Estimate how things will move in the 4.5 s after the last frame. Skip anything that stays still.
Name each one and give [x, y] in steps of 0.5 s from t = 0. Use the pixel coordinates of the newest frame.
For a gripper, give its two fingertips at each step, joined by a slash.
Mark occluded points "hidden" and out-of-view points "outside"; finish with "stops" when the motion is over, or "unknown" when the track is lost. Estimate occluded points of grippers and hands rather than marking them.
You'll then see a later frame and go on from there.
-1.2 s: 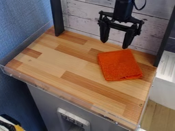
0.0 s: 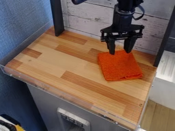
black robot gripper: [112, 54]/[128, 53] [121, 61]/[127, 60] [126, 67]/[129, 66] [127, 67]/[130, 67] [126, 67]/[130, 66] [124, 66]/[131, 65] [122, 61]/[127, 61] [120, 67]/[124, 67] [123, 71]/[126, 71] [126, 74]/[129, 74]

